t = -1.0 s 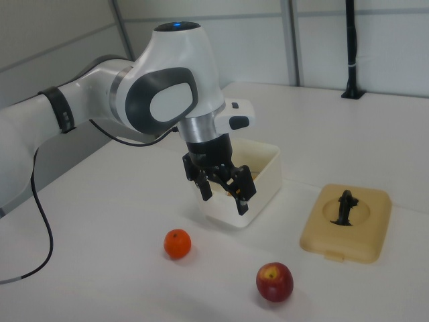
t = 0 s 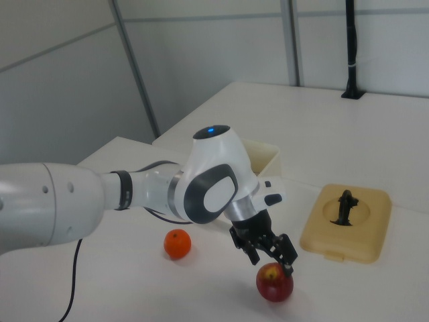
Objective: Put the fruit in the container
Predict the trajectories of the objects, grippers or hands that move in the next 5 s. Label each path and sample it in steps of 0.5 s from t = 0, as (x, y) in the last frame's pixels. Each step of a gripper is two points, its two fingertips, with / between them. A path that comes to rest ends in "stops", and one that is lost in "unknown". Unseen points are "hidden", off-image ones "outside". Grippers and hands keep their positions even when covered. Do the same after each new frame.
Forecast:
red apple: (275, 282) (276, 283) (267, 263) (245, 216) (223, 170) (227, 180) (231, 190) (235, 199) stops
orange: (178, 243) (178, 243) (178, 243) (178, 243) (178, 243) (178, 243) (178, 243) (178, 240) (182, 224) (185, 208) (193, 197)
gripper: (288, 272)/(257, 262) (295, 290)/(267, 282) (294, 275)/(270, 264) (265, 205)/(247, 186) (233, 182)/(220, 163) (235, 182)/(222, 161) (198, 207)/(179, 195) (176, 233)/(156, 223) (182, 248)/(162, 240) (188, 242)/(173, 233) (206, 189)/(191, 177)

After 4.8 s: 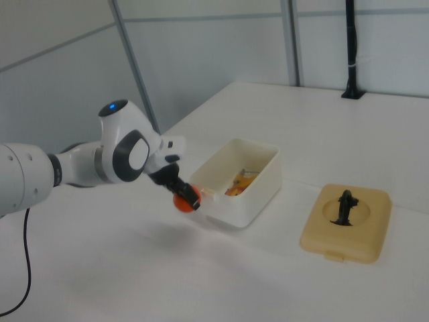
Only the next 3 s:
orange: (187, 199) (200, 195) (213, 191) (219, 189) stops
gripper: (196, 208)/(181, 198) (214, 180)/(200, 165) (225, 183)/(212, 163) (228, 198)/(208, 184) (224, 214)/(195, 202) (220, 207)/(186, 195) (222, 210)/(187, 197)

